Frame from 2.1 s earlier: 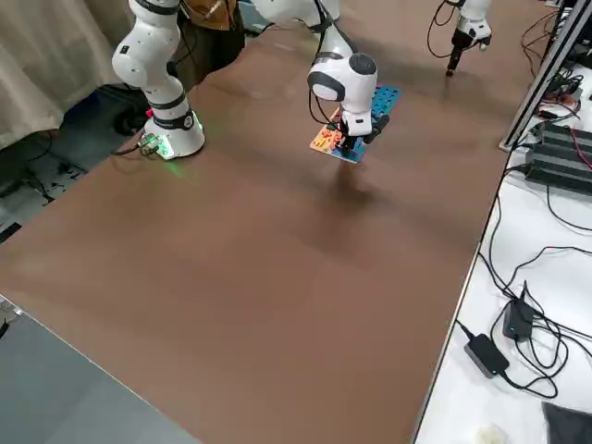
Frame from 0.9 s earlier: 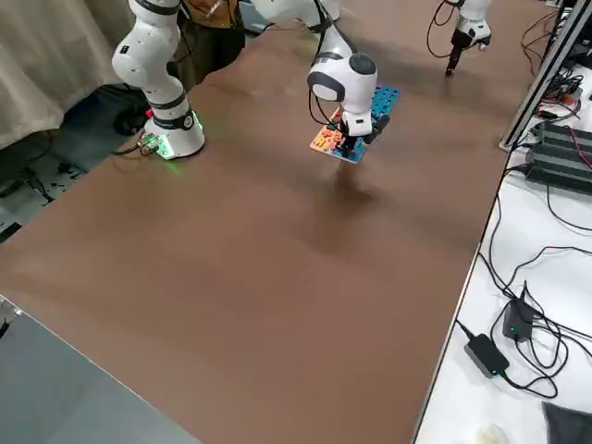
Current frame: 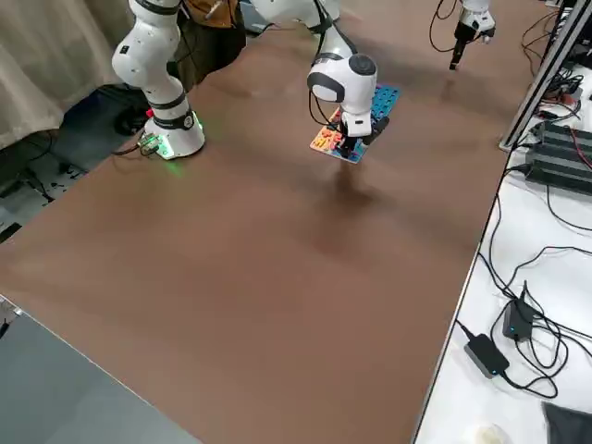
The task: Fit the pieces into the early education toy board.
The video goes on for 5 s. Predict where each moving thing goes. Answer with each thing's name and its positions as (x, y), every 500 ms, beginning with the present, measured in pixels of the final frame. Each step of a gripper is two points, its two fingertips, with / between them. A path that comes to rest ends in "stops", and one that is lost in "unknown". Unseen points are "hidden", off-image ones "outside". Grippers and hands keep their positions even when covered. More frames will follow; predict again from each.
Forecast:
small pink puzzle piece: (454, 68) (430, 68) (406, 69) (382, 70) hidden hidden hidden hidden hidden (366, 81) (366, 82)
left gripper: (344, 157)/(353, 145) (344, 157)/(353, 145) (344, 156)/(353, 144) (344, 155)/(353, 143) (343, 156)/(353, 143) (341, 156)/(352, 143) (341, 154)/(352, 140) (342, 142)/(356, 125) (331, 127)/(348, 108) (300, 108)/(321, 85) (288, 99)/(310, 76)
right gripper: (452, 69)/(455, 66) (428, 70)/(431, 67) (404, 71)/(406, 68) (380, 72)/(382, 68) (374, 73)/(376, 70) (367, 75)/(369, 71) (362, 76)/(365, 73) (362, 78)/(365, 75) (363, 80)/(366, 77) stops

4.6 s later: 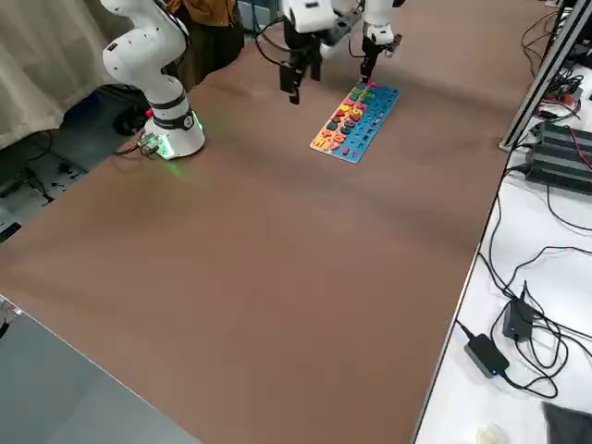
left gripper: (294, 104)/(315, 80) (286, 98)/(308, 76) (278, 93)/(301, 71) (272, 89)/(295, 67) (274, 91)/(297, 68) (276, 93)/(298, 70) stops

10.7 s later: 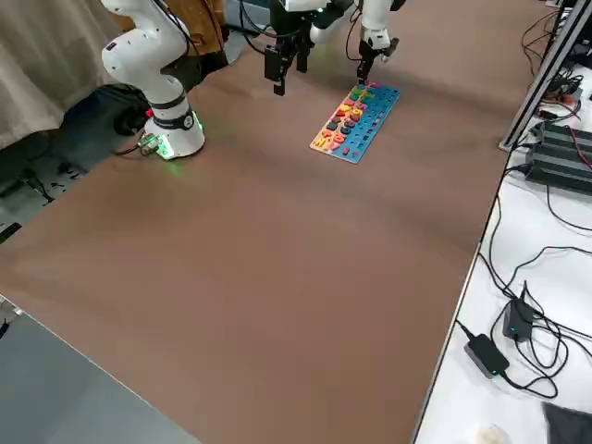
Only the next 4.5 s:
right gripper: (361, 85)/(364, 80) (361, 84)/(364, 80) (361, 84)/(364, 79) (361, 82)/(365, 77) (371, 73)/(375, 67) (415, 33)/(418, 28) (441, 9)/(444, 5) outside outside outside

